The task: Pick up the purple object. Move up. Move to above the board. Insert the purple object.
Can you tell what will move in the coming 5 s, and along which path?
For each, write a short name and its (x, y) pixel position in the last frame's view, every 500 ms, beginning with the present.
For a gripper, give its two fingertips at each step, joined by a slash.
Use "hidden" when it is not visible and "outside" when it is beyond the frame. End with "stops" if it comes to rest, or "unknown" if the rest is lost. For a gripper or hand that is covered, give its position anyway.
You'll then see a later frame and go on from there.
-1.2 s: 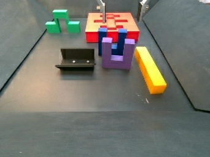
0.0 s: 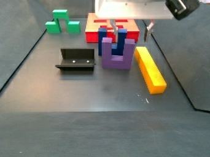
purple U-shaped block: (118, 54) (119, 54) (121, 54) (122, 54) (124, 53) (124, 52) (123, 50) (126, 21) (127, 3) hidden hidden
gripper: (116, 40)/(143, 41) (115, 47)/(140, 48) (121, 43)/(148, 45) (129, 43)/(141, 44) (130, 43)/(142, 44) (129, 41)/(141, 42) (128, 38)/(140, 39) (134, 2)/(148, 3) outside outside outside

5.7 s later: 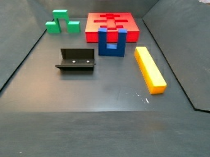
purple U-shaped block: hidden (111, 2) (110, 5) (110, 7) (110, 7) (111, 6) (110, 6) (109, 5) (109, 6) (110, 6) (112, 6)

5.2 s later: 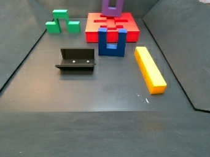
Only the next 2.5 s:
purple U-shaped block: (113, 6) (112, 6) (111, 7) (111, 8) (111, 11) (110, 13)
gripper: outside outside outside outside (114, 3)/(121, 2) (113, 5)/(120, 5)

